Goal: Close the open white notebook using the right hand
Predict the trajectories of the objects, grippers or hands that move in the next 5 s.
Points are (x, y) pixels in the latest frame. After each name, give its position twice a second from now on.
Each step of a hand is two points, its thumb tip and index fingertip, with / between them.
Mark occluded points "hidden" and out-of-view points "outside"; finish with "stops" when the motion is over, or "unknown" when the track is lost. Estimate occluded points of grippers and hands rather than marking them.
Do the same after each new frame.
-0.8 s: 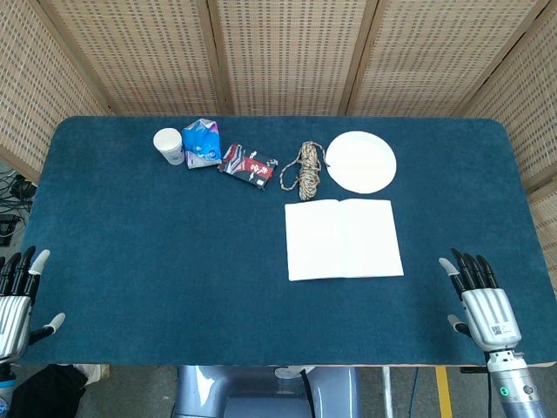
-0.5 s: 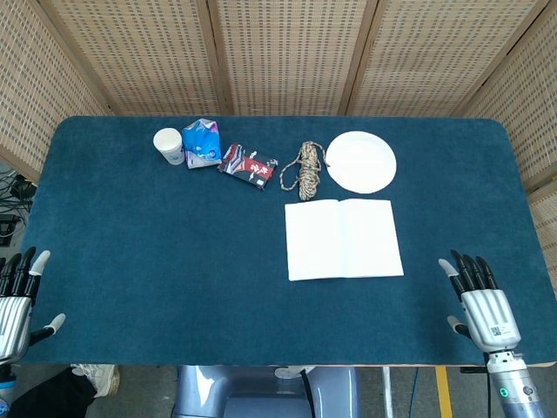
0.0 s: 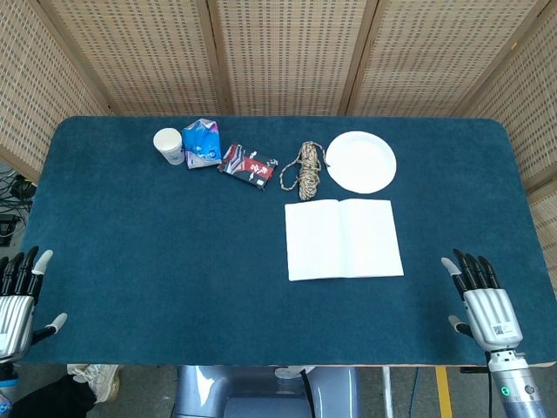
left robot hand: (65, 315)/(50, 252) (62, 313)/(46, 249) (58, 310)/(41, 247) (55, 306)/(35, 243) (53, 306)/(31, 243) (53, 306)/(31, 243) (54, 306)/(32, 243) (55, 305)/(34, 242) (57, 305)/(36, 242) (60, 306)/(39, 243) (61, 307)/(41, 244)
right robot hand: (451, 317)/(443, 259) (427, 299)/(418, 241) (396, 282)/(386, 226) (338, 273)/(326, 225) (319, 279)/(306, 234) (313, 283)/(300, 239) (312, 283)/(299, 238) (312, 279)/(300, 236) (312, 275)/(302, 232) (316, 271)/(309, 229) (325, 268)/(323, 226)

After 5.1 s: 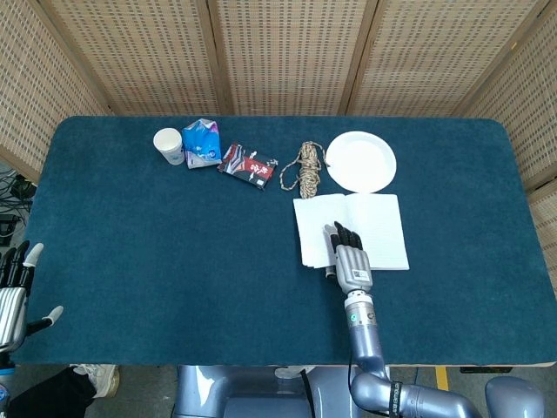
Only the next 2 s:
white notebook: (351, 231) (355, 228) (366, 223) (374, 224) (378, 226)
right robot hand: (327, 267)/(326, 226) (335, 264)/(331, 236) (347, 253)/(346, 228) (368, 246)/(378, 211) (387, 248)/(401, 208)

